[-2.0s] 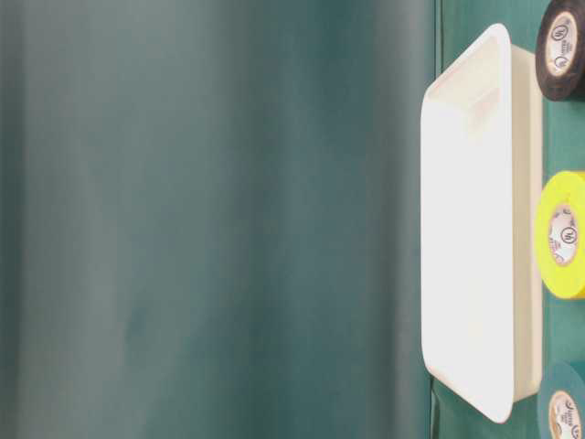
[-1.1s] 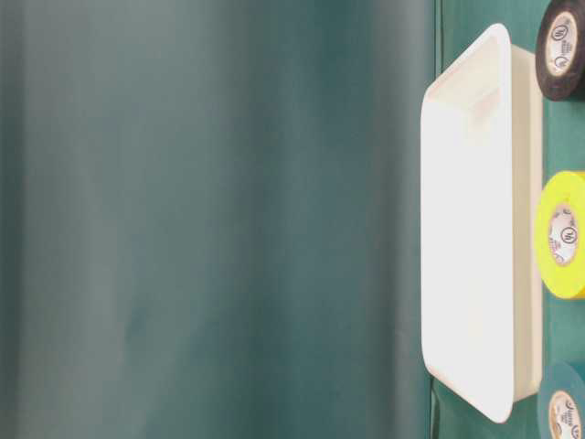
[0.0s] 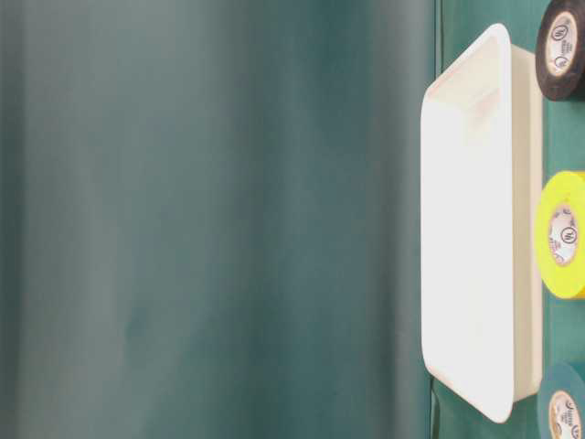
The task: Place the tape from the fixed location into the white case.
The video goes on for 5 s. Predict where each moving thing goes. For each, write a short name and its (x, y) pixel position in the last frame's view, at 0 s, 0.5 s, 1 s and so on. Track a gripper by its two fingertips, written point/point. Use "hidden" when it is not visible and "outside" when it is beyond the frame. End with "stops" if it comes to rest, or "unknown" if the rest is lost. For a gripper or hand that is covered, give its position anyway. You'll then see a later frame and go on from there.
black robot gripper: outside outside (49, 381)/(103, 333) (75, 315)/(124, 281) (107, 231)/(151, 215) (196, 222)/(217, 204) (280, 255)/(279, 226) (285, 263)/(283, 231) (328, 260)/(315, 230) (469, 258)/(420, 229) (580, 259)/(504, 227)

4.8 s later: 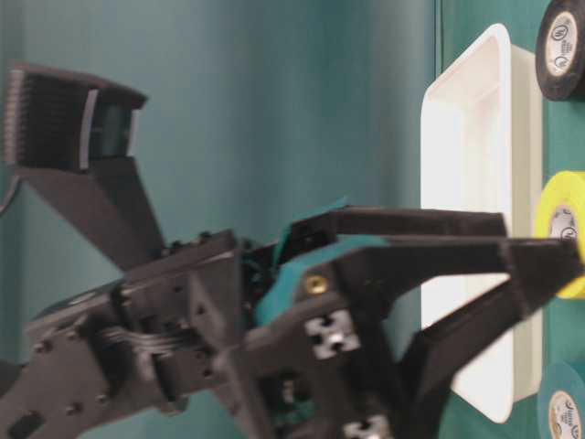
red tape roll: hidden hidden hidden hidden hidden hidden hidden hidden (563, 241) (468, 241) (286, 252)
black robot gripper: (580, 259)/(504, 227) outside outside outside outside outside outside outside (583, 252)/(580, 237) (503, 254)/(487, 241) (315, 270)/(308, 255)

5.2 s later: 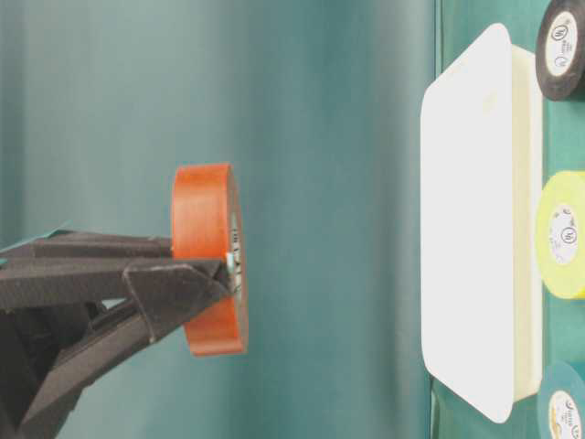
red tape roll: (210, 260) (211, 261) (211, 261) (216, 264) (221, 267) (227, 270) (234, 272) (286, 266) (392, 260) (452, 256) (476, 254)
black robot gripper: (229, 279)/(232, 262) (230, 279)/(233, 263) (231, 280)/(234, 264) (233, 274)/(235, 261) (236, 266)/(237, 256) (240, 262)/(240, 255) (246, 263)/(246, 255) (301, 256)/(302, 249) (413, 248)/(414, 244) (478, 243)/(473, 241) (502, 241)/(496, 240)

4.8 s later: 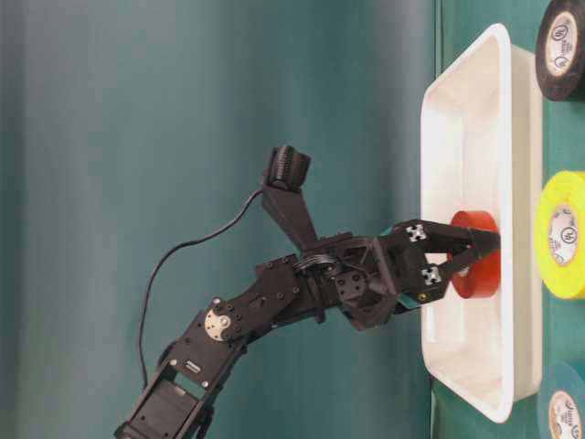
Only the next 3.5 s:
red tape roll: (475, 254) (476, 254) (492, 255) stops
black robot gripper: (501, 241)/(495, 240) (505, 243)/(496, 240) (507, 245)/(494, 241) (508, 243)/(492, 239) (444, 244)/(435, 241) (360, 254)/(358, 252) (329, 258)/(327, 257) (315, 260)/(314, 259)

